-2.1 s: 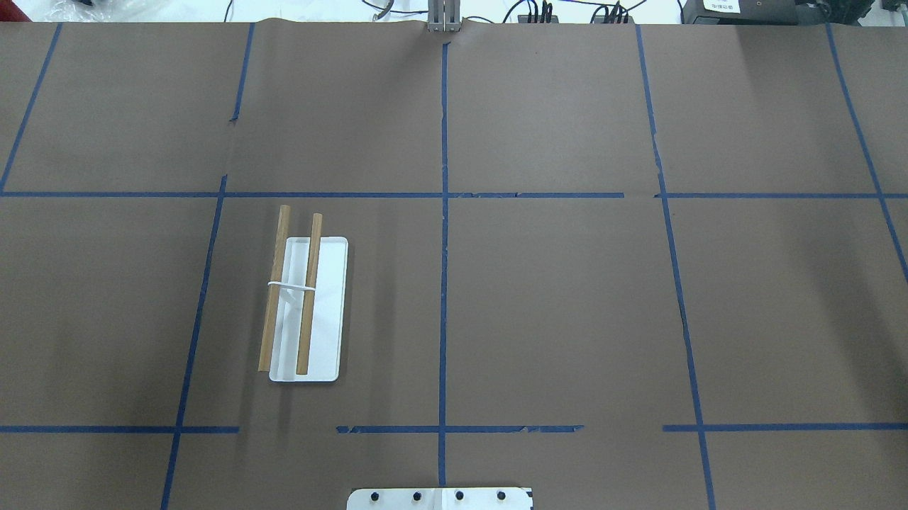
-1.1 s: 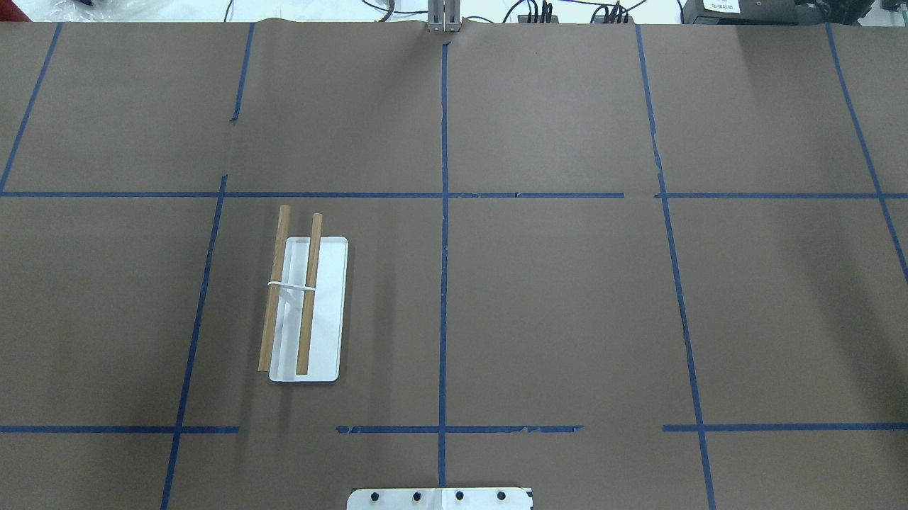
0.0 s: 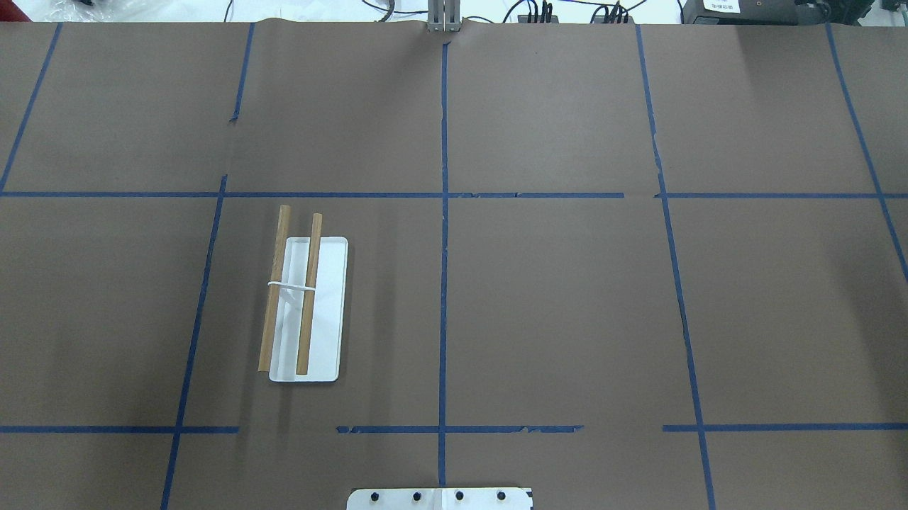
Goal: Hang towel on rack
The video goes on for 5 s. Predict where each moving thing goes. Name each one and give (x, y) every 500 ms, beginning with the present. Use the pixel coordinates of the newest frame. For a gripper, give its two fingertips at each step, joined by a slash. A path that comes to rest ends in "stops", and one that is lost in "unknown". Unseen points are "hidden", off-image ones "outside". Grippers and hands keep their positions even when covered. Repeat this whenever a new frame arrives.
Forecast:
purple towel: hidden hidden hidden (875, 260) (790, 247) (609, 241) (511, 246) (447, 254) (382, 263) (370, 264) (372, 267)
robot's left gripper: outside outside outside outside outside outside outside/(31, 183) (178, 198)/(217, 159) (310, 228)/(348, 177) (340, 254)/(376, 205) (358, 246)/(378, 218)
robot's right gripper: outside outside outside outside (832, 222)/(834, 223) (634, 210)/(637, 211) (493, 227)/(496, 229) (429, 232)/(432, 234) (397, 235)/(401, 237) (385, 235)/(388, 238) (385, 236)/(389, 238)

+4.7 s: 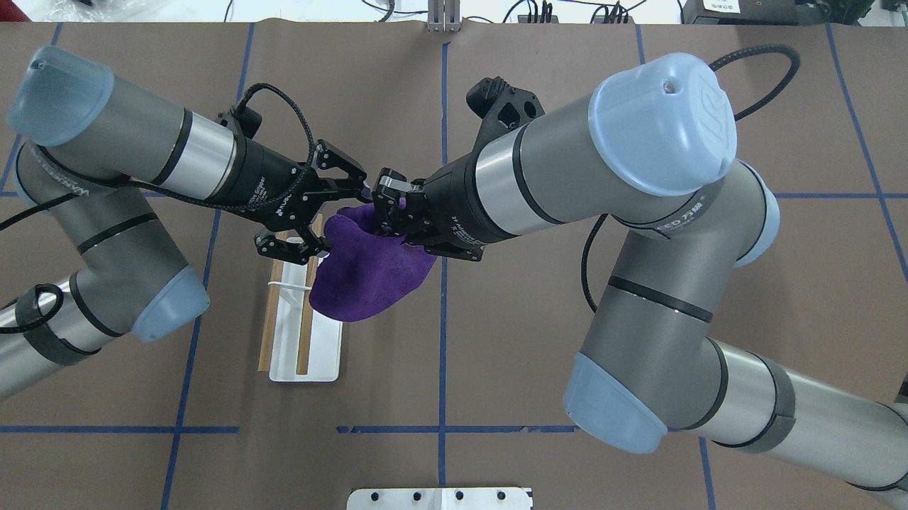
purple towel: (369, 265) (374, 269) (372, 271) (369, 272) (340, 277) (286, 286) (266, 285) (293, 295) (301, 297) stops
robot's left gripper: (344, 254)/(379, 207) (369, 233)/(370, 232) (367, 233)/(367, 232) (366, 221)/(366, 220) (320, 239)/(321, 238) (217, 273)/(218, 272) (187, 262)/(187, 262) (181, 269)/(195, 246) (156, 268)/(185, 227) (85, 248)/(119, 227) outside
robot's right gripper: (384, 235)/(388, 238) (387, 238)/(391, 240) (402, 233)/(425, 247) (456, 212)/(515, 246) (508, 208)/(563, 242) (517, 206)/(571, 240) (523, 204)/(577, 238) (531, 197)/(584, 232) (570, 190)/(623, 222) (707, 177)/(762, 193) (888, 176)/outside

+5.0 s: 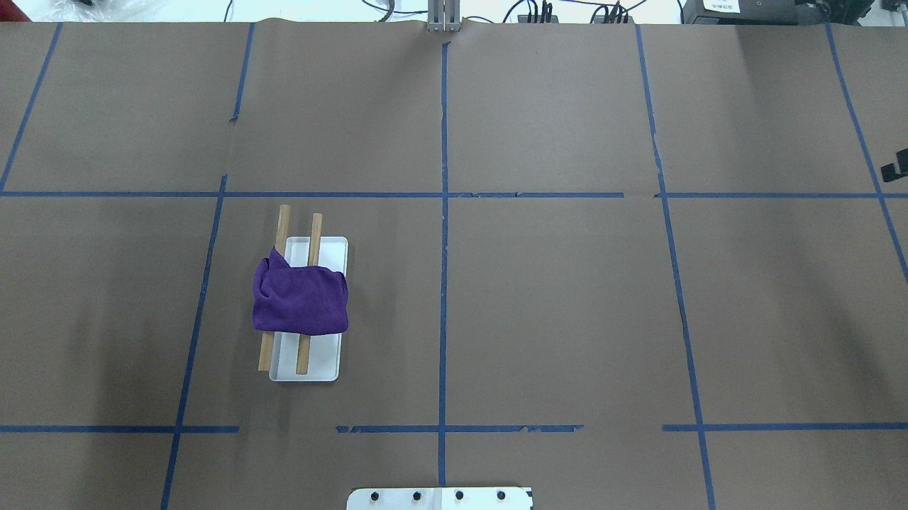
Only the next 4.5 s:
robot's right gripper: (891, 176)/outside outside outside outside outside outside outside outside stops

